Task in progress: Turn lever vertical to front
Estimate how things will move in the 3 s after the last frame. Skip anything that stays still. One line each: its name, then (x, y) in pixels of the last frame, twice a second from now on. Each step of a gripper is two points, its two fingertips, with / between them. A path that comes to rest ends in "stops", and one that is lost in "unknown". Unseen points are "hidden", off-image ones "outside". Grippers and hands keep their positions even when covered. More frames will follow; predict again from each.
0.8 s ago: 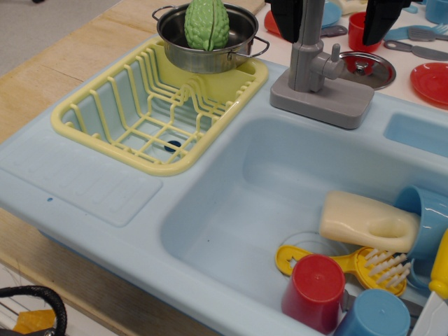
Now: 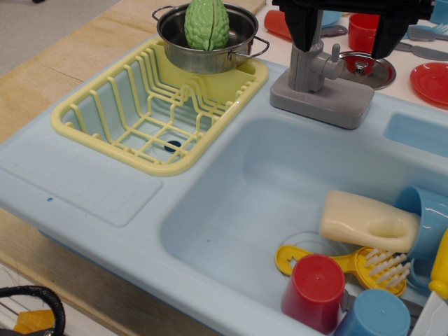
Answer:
black robot gripper: (304, 51)/(378, 58) (306, 58)/(376, 65) (318, 69)/(382, 78) (321, 71)/(358, 76) (323, 73)/(335, 74) (292, 107)/(304, 107) (282, 127)/(293, 127)

